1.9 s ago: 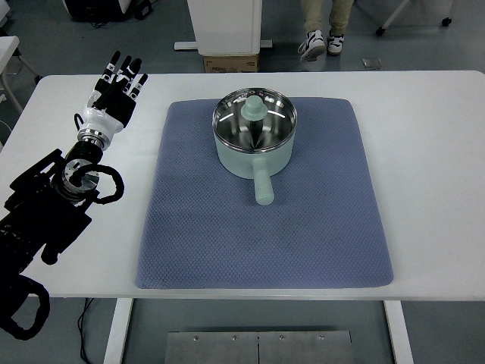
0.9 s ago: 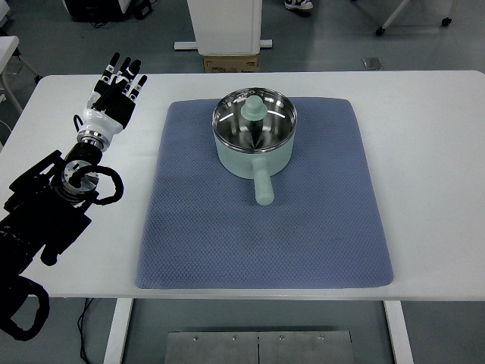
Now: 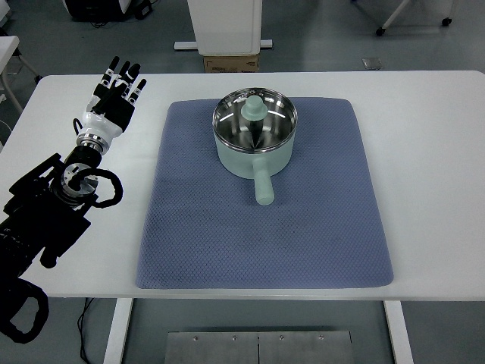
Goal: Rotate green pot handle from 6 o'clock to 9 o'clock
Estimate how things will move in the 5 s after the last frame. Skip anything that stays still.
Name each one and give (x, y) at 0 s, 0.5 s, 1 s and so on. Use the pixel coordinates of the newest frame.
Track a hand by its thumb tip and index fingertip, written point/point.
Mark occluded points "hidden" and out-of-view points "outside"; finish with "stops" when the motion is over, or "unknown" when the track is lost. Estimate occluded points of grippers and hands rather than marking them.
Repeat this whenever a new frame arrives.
black and white robot hand: (134, 70)/(117, 57) (130, 71)/(113, 58) (122, 69)/(104, 57) (126, 62)/(109, 46) (133, 56)/(118, 37) (149, 43)/(141, 9) (168, 35)/(163, 1) (187, 0)/(178, 0) (192, 2)/(184, 0) (238, 49)/(246, 0) (276, 105)/(315, 2)

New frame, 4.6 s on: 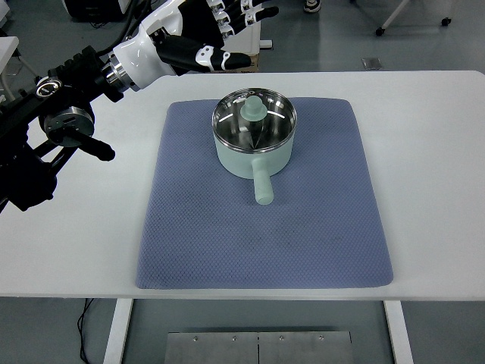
black and white robot hand: (249, 61)/(261, 0) (282, 116)/(326, 13) (303, 159)/(369, 58) (316, 184)/(400, 95) (319, 196)/(412, 117) (313, 209)/(406, 141) (302, 220)/(391, 166) (293, 217)/(381, 171) (284, 217)/(371, 179) (270, 224)/(355, 193) (252, 228)/(332, 206)

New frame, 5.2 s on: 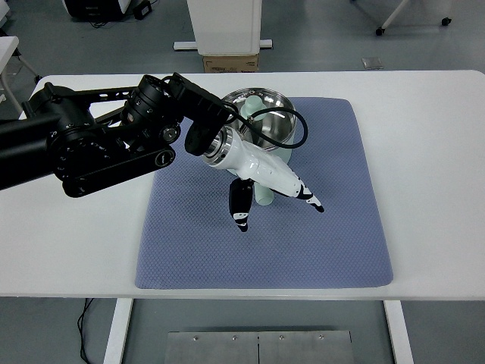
green pot with glass lid: (255, 138) (255, 138) (255, 138) (254, 138) (253, 138) (252, 137) (250, 137) (248, 136) (246, 135) (244, 134) (241, 133)
black and white robot hand: (245, 231)/(323, 211) (237, 233)/(313, 217) (231, 233)/(307, 221) (226, 232)/(302, 222) (215, 232)/(290, 224) (200, 231)/(275, 222) (185, 229)/(260, 221) (173, 224)/(247, 216) (161, 218)/(234, 210) (149, 213)/(222, 205) (136, 199)/(207, 191)

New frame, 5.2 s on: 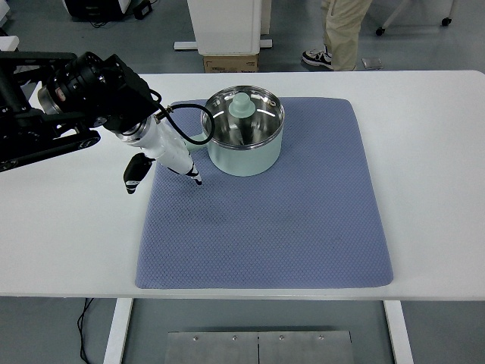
black and white robot hand: (130, 193)/(200, 184) (115, 188)/(183, 181) (112, 185)/(179, 178) (112, 182)/(177, 175) (111, 180)/(177, 174) (131, 207)/(200, 203) (171, 236)/(246, 223) (234, 207)/(306, 161) (254, 128)/(305, 58) (204, 74)/(221, 17) (164, 45)/(161, 0)

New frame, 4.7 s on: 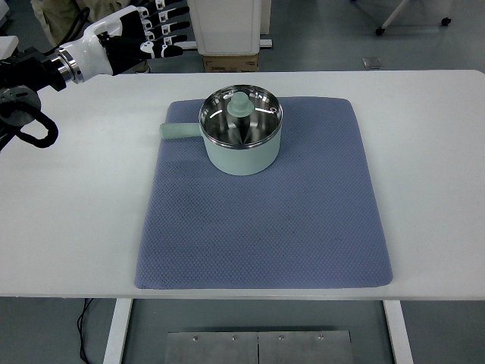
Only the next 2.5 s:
black and white robot hand: (182, 52)/(184, 0) (150, 40)/(144, 0) (130, 54)/(113, 20) (124, 68)/(105, 43) (125, 65)/(107, 46) (133, 67)/(115, 52)

